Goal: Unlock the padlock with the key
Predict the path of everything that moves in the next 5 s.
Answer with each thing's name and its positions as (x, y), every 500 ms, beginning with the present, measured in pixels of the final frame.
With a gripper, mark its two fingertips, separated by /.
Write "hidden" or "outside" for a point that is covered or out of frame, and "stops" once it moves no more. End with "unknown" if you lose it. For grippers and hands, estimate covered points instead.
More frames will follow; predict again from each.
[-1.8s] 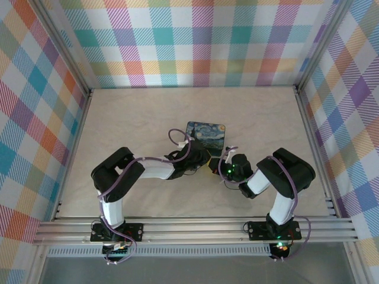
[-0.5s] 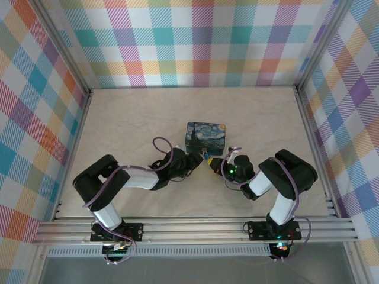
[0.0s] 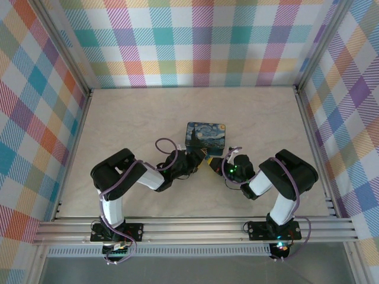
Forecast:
robot's right gripper: (209, 160)/(209, 160) (209, 160)/(209, 160) (209, 159)/(210, 160) (214, 159)/(218, 162) (221, 155)/(233, 150) (212, 172)/(221, 158) (214, 172)/(217, 162) (209, 166)/(211, 160) (210, 161)/(210, 161) (209, 159)/(209, 159) (206, 159)/(206, 159)

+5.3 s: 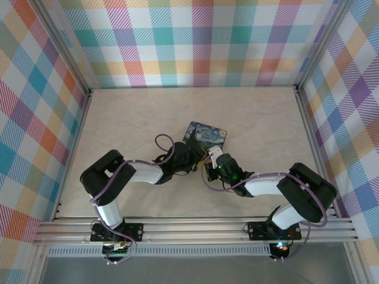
Starry Night tin box: (204, 141) (203, 143) (203, 143) (203, 140) (194, 137) stops
small blue padlock: hidden (200, 164) (200, 162) (201, 160) (201, 154) (201, 155) (200, 154) (199, 154) (199, 153) stops
small silver key: hidden (201, 169) (200, 167) (198, 164) (198, 159) (198, 159) (198, 159) (197, 158) (196, 157) (195, 155) hidden
robot's left gripper: (202, 160)/(205, 154) (180, 152)/(190, 144) (169, 137)/(183, 128) (178, 150)/(189, 146) (174, 156)/(186, 151) (184, 136)/(194, 132) (188, 137)/(197, 134) stops
robot's right gripper: (206, 164)/(206, 163) (204, 169)/(204, 169) (205, 167)/(212, 166) (210, 151)/(216, 152) (210, 152)/(216, 153) (201, 150)/(207, 150) (197, 147)/(203, 147) (198, 151)/(201, 151) (198, 152)/(200, 152) (203, 150)/(207, 151) (201, 147)/(206, 148)

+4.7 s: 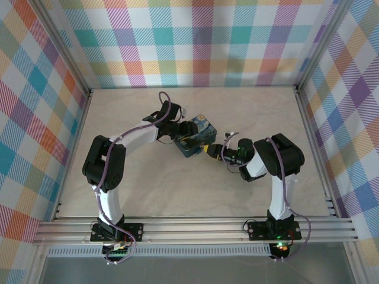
small blue padlock: (200, 150) (200, 150) (199, 149) (198, 149) (197, 150) (197, 152) (198, 154) (200, 153) (201, 149) (210, 141) (215, 165)
small silver key: (195, 155) hidden hidden (195, 154) (194, 155) (194, 157) (195, 160) (197, 159) (198, 154) (209, 147) (214, 170)
robot's left gripper: (189, 136)/(197, 133) (187, 137)/(195, 134) (187, 137)/(195, 134) (187, 137)/(195, 134) (186, 137)/(194, 134) (186, 137)/(194, 134) (186, 137)/(194, 134) (186, 138)/(194, 135) (186, 138)/(193, 136) (185, 139)/(195, 136) (171, 140)/(185, 136)
robot's right gripper: (205, 147)/(209, 148) (197, 148)/(203, 148) (197, 143)/(206, 144) (195, 141)/(202, 142) (194, 145)/(199, 145) (196, 148)/(198, 148) (198, 151)/(198, 151) (202, 150)/(202, 150) (204, 146)/(204, 146) (212, 139)/(212, 139) (217, 166)/(217, 166)

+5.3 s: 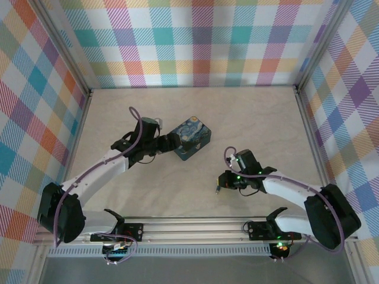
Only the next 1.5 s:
robot's left gripper: (163, 146)/(178, 141) (143, 145)/(161, 138) (109, 153)/(129, 146) (112, 148)/(133, 144)
robot's right gripper: (218, 183)/(219, 183) (224, 156)/(236, 157) (251, 148)/(271, 150) (248, 140)/(268, 140)

